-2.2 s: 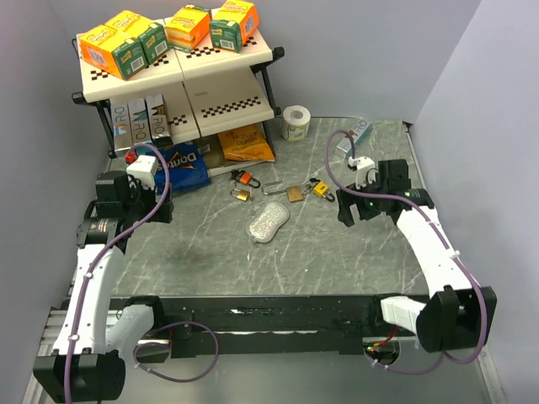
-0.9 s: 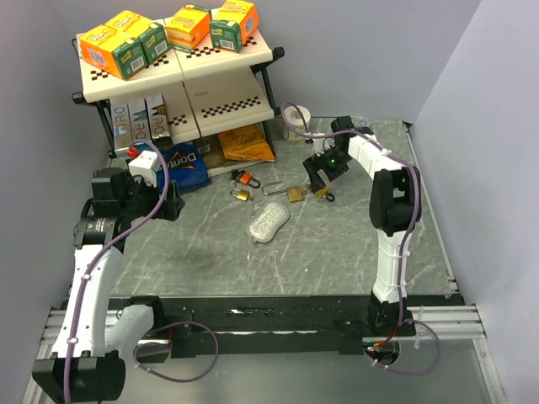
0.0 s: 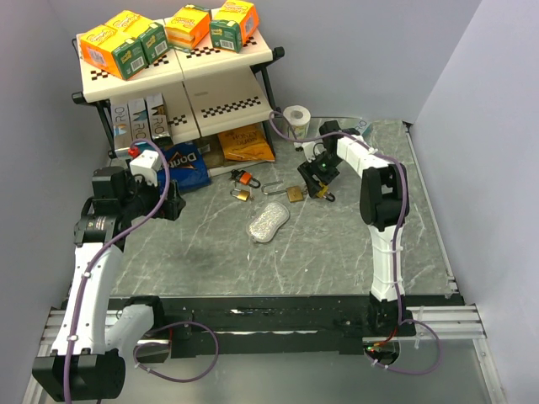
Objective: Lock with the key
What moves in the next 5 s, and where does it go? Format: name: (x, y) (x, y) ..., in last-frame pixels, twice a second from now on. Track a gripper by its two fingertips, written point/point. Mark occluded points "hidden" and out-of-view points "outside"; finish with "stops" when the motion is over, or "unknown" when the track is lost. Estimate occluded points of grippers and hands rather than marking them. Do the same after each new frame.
yellow padlock: (323, 191) (323, 192) (324, 193) (327, 188) (326, 178) (322, 181) (319, 181) (317, 183) (315, 183) (313, 183) (302, 199)
robot's left gripper: (156, 195)/(184, 202) (156, 194)/(184, 202) (156, 192)/(184, 199) (166, 195)/(192, 200) (189, 182)/(210, 188) (262, 187)/(279, 191) (304, 188)/(318, 192) (311, 190)/(319, 192) (309, 192)/(317, 193) (312, 194)/(313, 194) (297, 208)/(298, 209)
robot's right gripper: (311, 196)/(322, 187) (310, 198)/(323, 188) (313, 198)/(323, 189) (319, 199)/(328, 192) (317, 169)/(330, 167) (316, 170)/(327, 179) (311, 173)/(321, 183) (309, 174)/(318, 184) (309, 174)/(318, 184) (308, 174)/(318, 184) (321, 164)/(340, 172)

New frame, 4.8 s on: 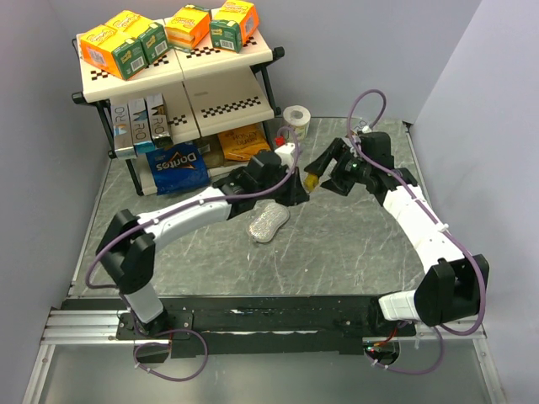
yellow padlock: (309, 183) (294, 215) (289, 233) (289, 234) (289, 233) (285, 231) (284, 229) (285, 228) (286, 232) (288, 234) (288, 236)
small key on ring: (318, 171) (312, 211) (309, 235) (309, 235) (308, 234) hidden hidden hidden hidden hidden hidden
robot's left gripper: (308, 197)/(308, 198) (285, 223)/(285, 224) (278, 239)/(278, 239) (279, 240)/(279, 240) (280, 240)/(280, 240) (262, 225)/(262, 239) (270, 233)/(269, 241) (273, 238)/(273, 238) (276, 241)/(276, 242) stops
robot's right gripper: (307, 169)/(322, 184) (326, 198)/(343, 179) (313, 251)/(315, 217) (298, 252)/(297, 223) (293, 240)/(293, 229) (291, 239)/(291, 229) (288, 234)/(288, 224) (288, 235)/(287, 225) (288, 238)/(287, 228) stops

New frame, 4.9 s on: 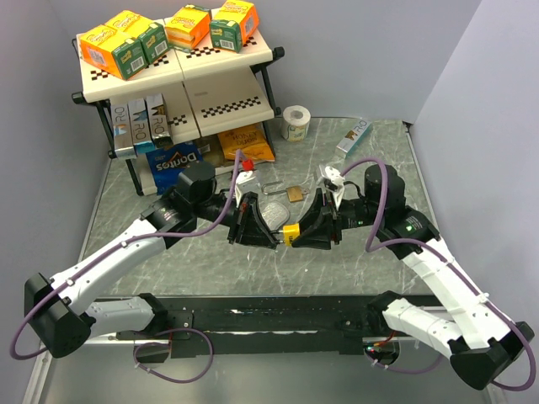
yellow padlock: (288, 235) (288, 241) (287, 242) (281, 234) (280, 234) (280, 235) (273, 230) (270, 236) (270, 234) (270, 235) (270, 239)
small key on ring: hidden hidden hidden (299, 233) (298, 235) (298, 236) (305, 229) (355, 206) (379, 217) (378, 213) (373, 212)
robot's left gripper: (278, 245)/(278, 245) (281, 249)/(281, 250) (280, 252)/(280, 252) (272, 235)/(272, 236) (270, 240)/(270, 240) (270, 240)/(270, 241) (263, 235)/(263, 236) (259, 241)/(259, 242) stops
robot's right gripper: (289, 242)/(287, 232) (285, 247)/(284, 238) (285, 251)/(282, 242) (296, 228)/(297, 210) (296, 237)/(295, 223) (295, 234)/(295, 234) (307, 228)/(307, 228) (358, 207)/(358, 207) (381, 219)/(381, 219) (381, 214)/(381, 214) (367, 209)/(373, 208)

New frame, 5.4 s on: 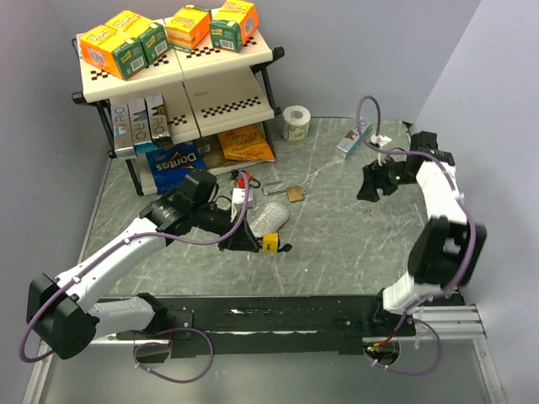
yellow padlock: (269, 242) (270, 252) (270, 261) (272, 264) (274, 265) (276, 268) (278, 272) (277, 275) stops
robot's left gripper: (259, 248)/(259, 249) (257, 255)/(257, 256) (259, 266)/(259, 267) (262, 267)/(262, 268) (264, 269)/(263, 270) (265, 272)/(264, 273) (268, 276)/(267, 277) (266, 280)/(265, 281) stops
robot's right gripper: (357, 197)/(370, 187) (318, 254)/(317, 218) (299, 272)/(291, 236) (290, 271)/(283, 243) (288, 271)/(282, 247) (288, 272)/(282, 251) (288, 275)/(283, 257) (291, 275)/(285, 251) (292, 277)/(284, 245) (296, 291)/(283, 256) (293, 288)/(282, 257)

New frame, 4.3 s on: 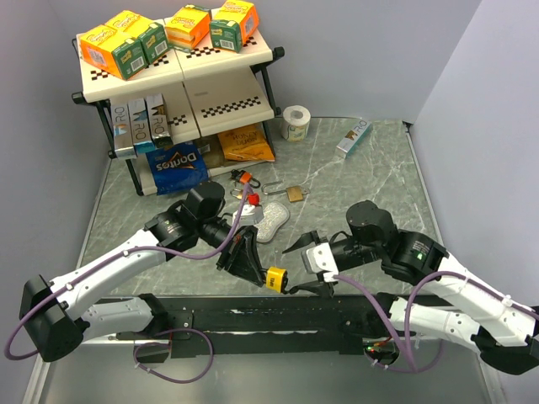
yellow padlock: (275, 279) (276, 278) (276, 277) (277, 277) (278, 279) (278, 281) (276, 275) (270, 258) (264, 241) (263, 231) (263, 231)
robot's left gripper: (264, 282)/(264, 282) (265, 281)/(264, 282) (265, 280)/(265, 281) (266, 280)/(265, 281) (267, 284)/(266, 284) (267, 287)/(267, 287) (269, 286)/(269, 286) (265, 276)/(264, 277) (253, 244)/(253, 245) (255, 236)/(255, 237) (255, 237)/(255, 238)
robot's right gripper: (293, 286)/(282, 254) (295, 291)/(283, 259) (291, 290)/(279, 259) (289, 286)/(280, 264) (289, 286)/(282, 269) (287, 288)/(281, 272) (288, 292)/(280, 273) (285, 287)/(276, 261) (291, 250)/(293, 226) (281, 245)/(281, 229) (279, 241)/(279, 229)

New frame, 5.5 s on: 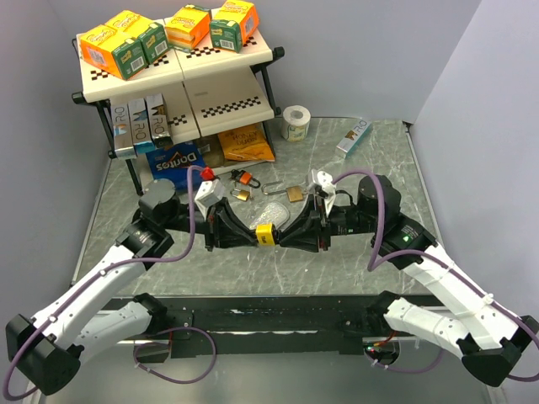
yellow padlock: (264, 235) (269, 245) (274, 257) (274, 262) (272, 242) (275, 242) hidden hidden hidden (340, 213) (347, 212)
robot's left gripper: (257, 240)/(257, 241) (261, 250)/(261, 251) (265, 262)/(265, 263) (265, 266)/(265, 267) (264, 248)/(264, 248) (270, 242)/(270, 242) (272, 240)/(272, 241) (262, 228)/(272, 235) (229, 185)/(249, 192) stops
robot's right gripper: (279, 242)/(279, 236) (281, 251)/(281, 247) (283, 264)/(282, 262) (283, 269)/(283, 268) (293, 253)/(295, 217) (277, 257)/(274, 222) (275, 243)/(274, 225) (286, 231)/(288, 214) (331, 207)/(343, 201) (332, 213)/(345, 210) (341, 211)/(353, 209)

